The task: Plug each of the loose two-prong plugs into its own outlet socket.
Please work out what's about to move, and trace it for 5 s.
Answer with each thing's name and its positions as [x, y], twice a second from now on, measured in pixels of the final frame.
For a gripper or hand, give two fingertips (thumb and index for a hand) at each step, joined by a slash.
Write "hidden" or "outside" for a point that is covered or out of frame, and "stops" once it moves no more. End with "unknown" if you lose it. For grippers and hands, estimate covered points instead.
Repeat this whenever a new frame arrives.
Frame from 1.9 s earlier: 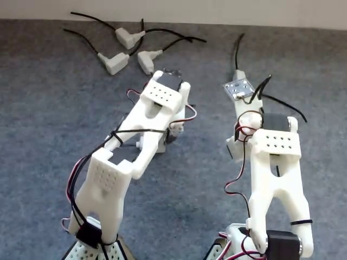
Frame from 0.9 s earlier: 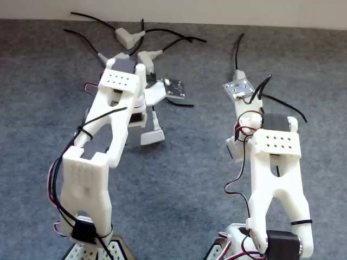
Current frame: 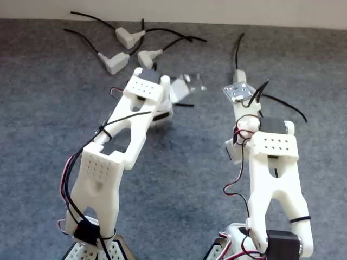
white plug and socket pair with black cords: [158, 114] [135, 42] [133, 63] [135, 68] [136, 71] stops
left gripper: [151, 112]/[157, 122] [133, 43]/[143, 50] [128, 61]/[139, 71] [90, 27]/[129, 33] [48, 6]/[113, 5] [0, 30]/[81, 14] outside [39, 132]/[96, 133] [52, 145]/[105, 145] [69, 162]/[116, 159] [86, 180]/[127, 174]
right gripper: [252, 157]/[258, 155] [252, 157]/[258, 155] [252, 157]/[258, 155] [262, 137]/[268, 135] [278, 109]/[285, 107] [314, 63]/[322, 62] outside [278, 157]/[282, 158] [270, 165]/[275, 165] [260, 175]/[265, 175] [249, 185]/[255, 184]
hand on the left: outside [21, 255]/[13, 244] [31, 256]/[13, 233] outside outside outside outside outside outside outside outside

